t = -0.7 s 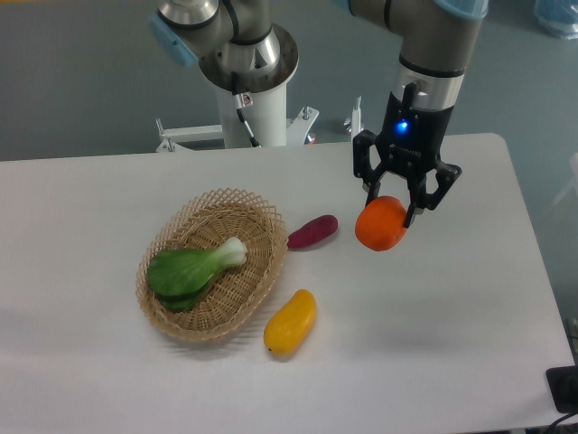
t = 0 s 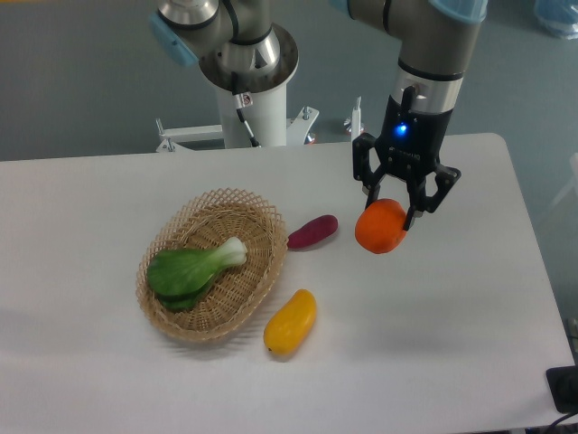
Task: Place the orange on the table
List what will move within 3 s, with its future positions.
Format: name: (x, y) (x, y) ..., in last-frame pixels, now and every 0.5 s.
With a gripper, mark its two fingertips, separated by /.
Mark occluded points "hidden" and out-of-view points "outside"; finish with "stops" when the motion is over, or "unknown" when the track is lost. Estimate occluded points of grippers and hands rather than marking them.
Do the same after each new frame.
orange: (381, 226) (407, 241) (412, 261) (384, 276) (364, 284) (360, 286) (368, 286)
gripper: (400, 225)/(372, 212) (428, 241)/(400, 228) (441, 263)/(411, 254) (400, 273)/(377, 261) (379, 285)/(357, 271) (383, 286)/(351, 266) (391, 286)/(350, 261)

